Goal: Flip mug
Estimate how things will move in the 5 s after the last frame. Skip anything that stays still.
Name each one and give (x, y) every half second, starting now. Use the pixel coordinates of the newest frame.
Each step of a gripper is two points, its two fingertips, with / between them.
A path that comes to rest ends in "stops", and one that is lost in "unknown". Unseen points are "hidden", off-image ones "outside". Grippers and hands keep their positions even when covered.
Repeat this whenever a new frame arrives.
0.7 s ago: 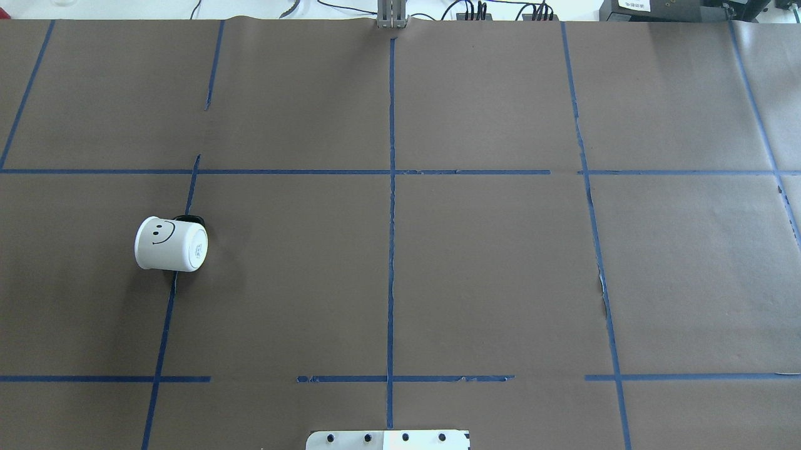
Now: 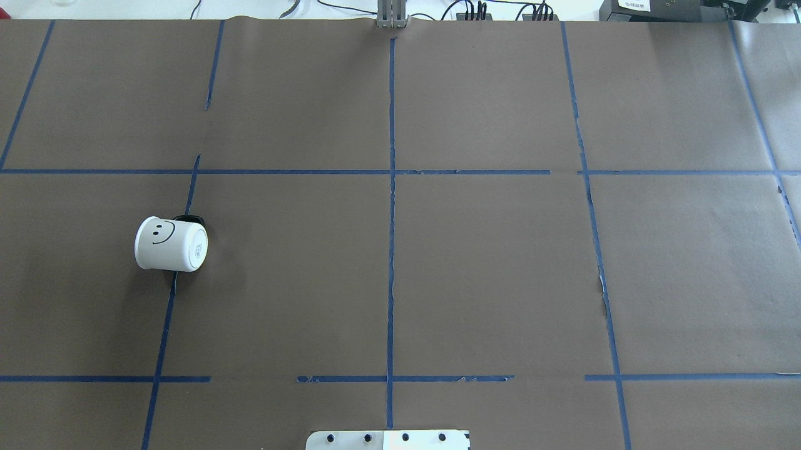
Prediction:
white smiley mug: (171, 244) (172, 245) (173, 245) (174, 246) (173, 246) (173, 246) (186, 234) (200, 221) (218, 206) (298, 208) (373, 212)
black robot gripper: outside outside outside (159, 233)/(164, 243) (164, 237)/(168, 244) (169, 241)/(172, 246) (181, 230)/(182, 234) (194, 217)/(194, 221) (223, 193)/(222, 198) (309, 193)/(306, 199) (391, 197)/(386, 203)

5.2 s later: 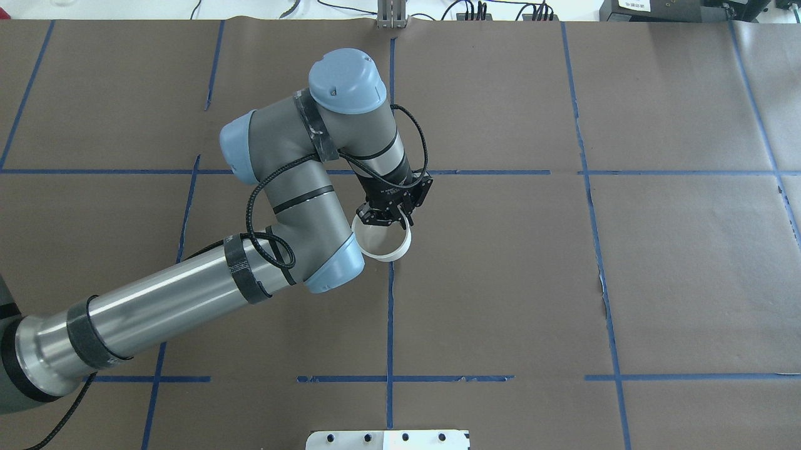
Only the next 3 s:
white smiley mug: (382, 235) (390, 250) stops
black robot gripper: (403, 222)/(396, 228) (411, 233)/(393, 242) (379, 184)/(324, 205) outside outside outside outside

